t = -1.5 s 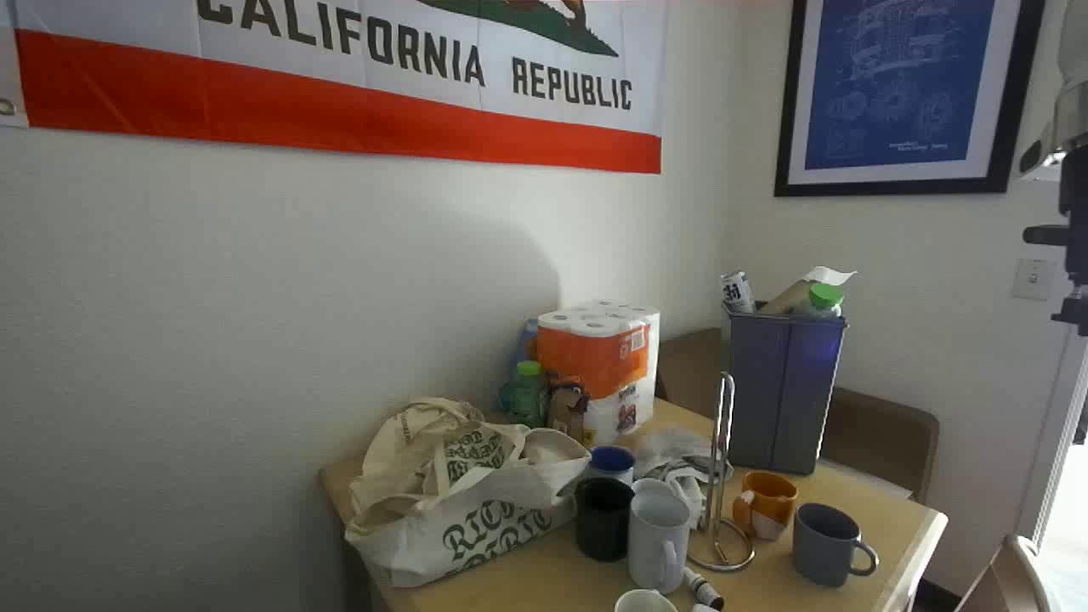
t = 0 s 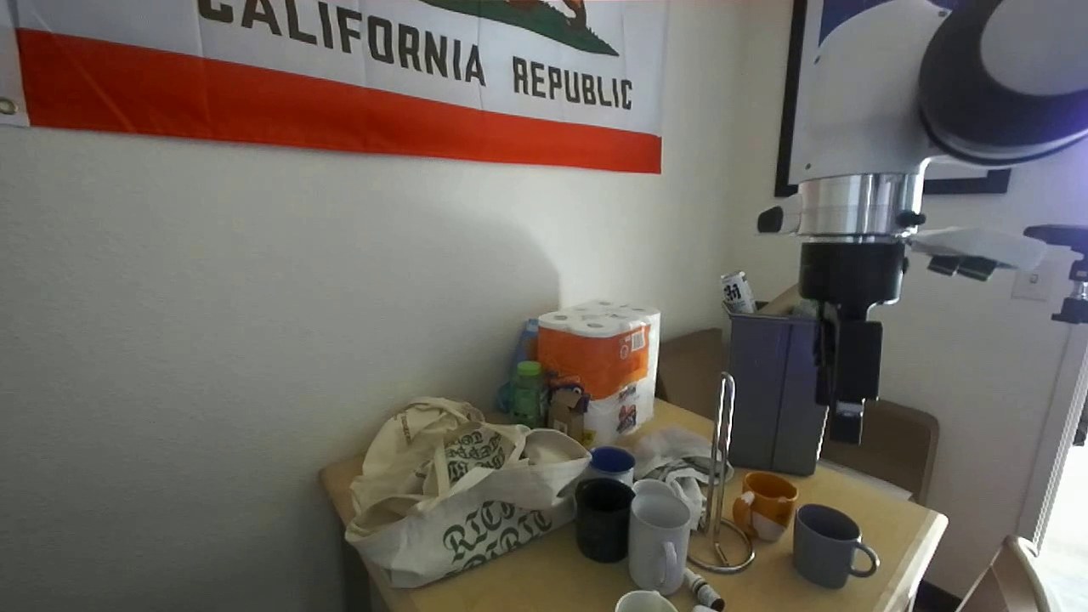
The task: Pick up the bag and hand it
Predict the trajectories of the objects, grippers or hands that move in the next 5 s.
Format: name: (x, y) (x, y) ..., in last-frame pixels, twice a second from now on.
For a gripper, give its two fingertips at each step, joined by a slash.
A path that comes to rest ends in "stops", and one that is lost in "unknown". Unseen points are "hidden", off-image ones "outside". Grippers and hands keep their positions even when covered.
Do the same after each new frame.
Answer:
gripper: (823, 404)/(839, 436) (813, 402)/(832, 437) (722, 393)/(741, 429) (609, 387)/(627, 424) (541, 405)/(560, 446) (528, 418)/(547, 460) (527, 439)/(547, 481) (517, 453)/(536, 495) (489, 422)/(506, 464) (485, 446)/(506, 487) (486, 459)/(508, 499)

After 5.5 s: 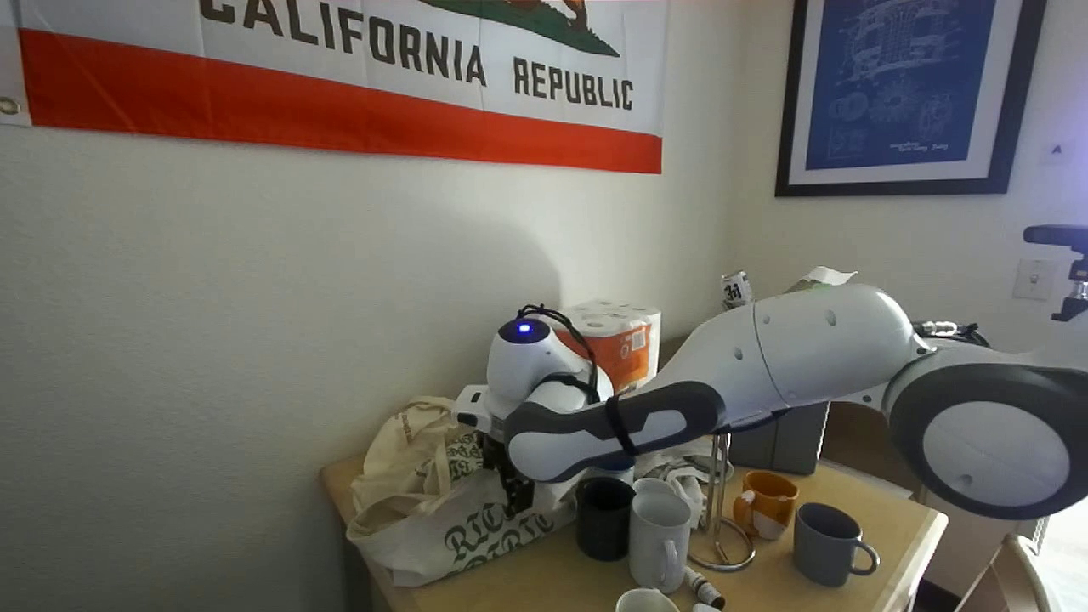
white canvas tote bag with green lettering: (468, 510) (468, 510) (468, 510) (465, 504) (463, 497) (456, 481) (451, 470) (446, 467) (441, 469) (444, 448) (452, 433)
gripper: (489, 472)/(512, 511) (496, 486)/(508, 506) (502, 498)/(504, 501) (498, 494)/(500, 497) (491, 476)/(493, 479) (479, 455)/(481, 458) (468, 429)/(470, 433) (463, 416)/(465, 419) (460, 397)/(463, 400) (465, 372)/(467, 376) (468, 357)/(471, 360)

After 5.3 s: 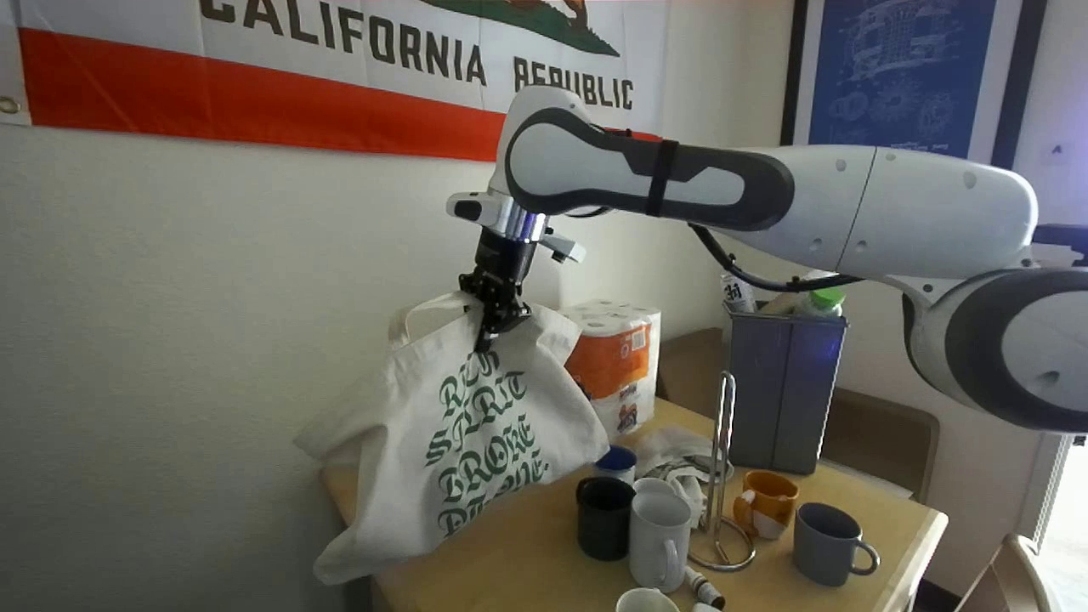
white canvas tote bag with green lettering: (457, 427) (472, 403) (475, 376) (476, 349) (480, 324) (465, 337) (454, 367) (449, 400) (432, 427) (411, 455) (337, 502)
gripper: (476, 347)/(480, 350) (497, 321)/(502, 323) (506, 292)/(510, 294) (507, 267)/(511, 270) (509, 243)/(513, 246) (493, 250)/(497, 253) (465, 292)/(468, 296) (467, 328)/(470, 332) (472, 358)/(475, 361) (431, 369)/(435, 373) (364, 394)/(369, 398)

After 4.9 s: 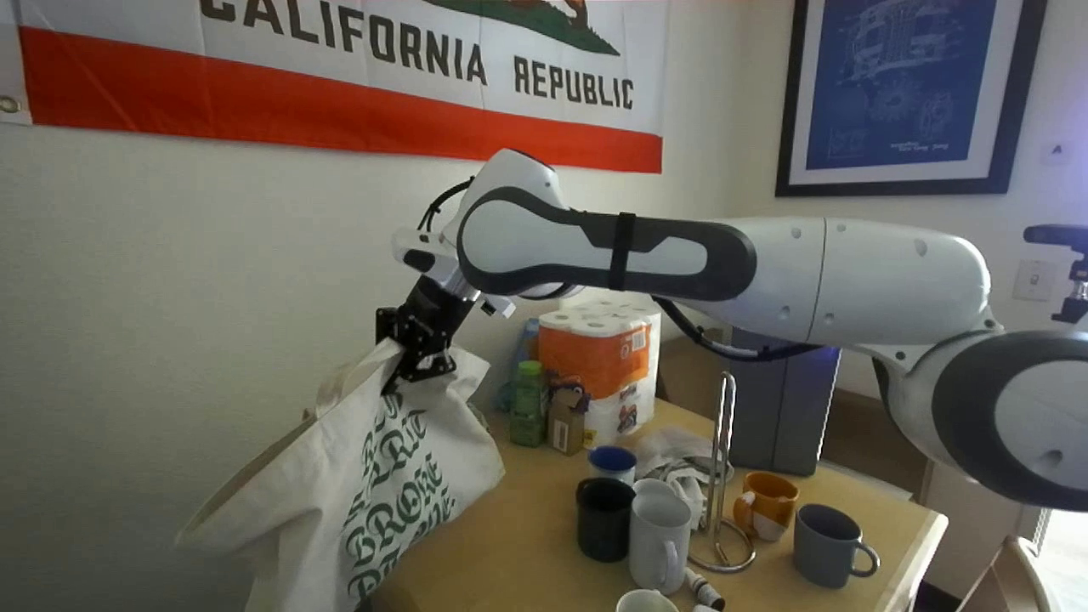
white canvas tote bag with green lettering: (352, 486) (296, 547) (255, 610) (263, 610) hidden hidden hidden hidden hidden hidden hidden
gripper: (382, 386)/(386, 390) (307, 430)/(313, 434) (235, 548)/(244, 552) outside outside outside outside outside outside (271, 610)/outside (275, 578)/outside

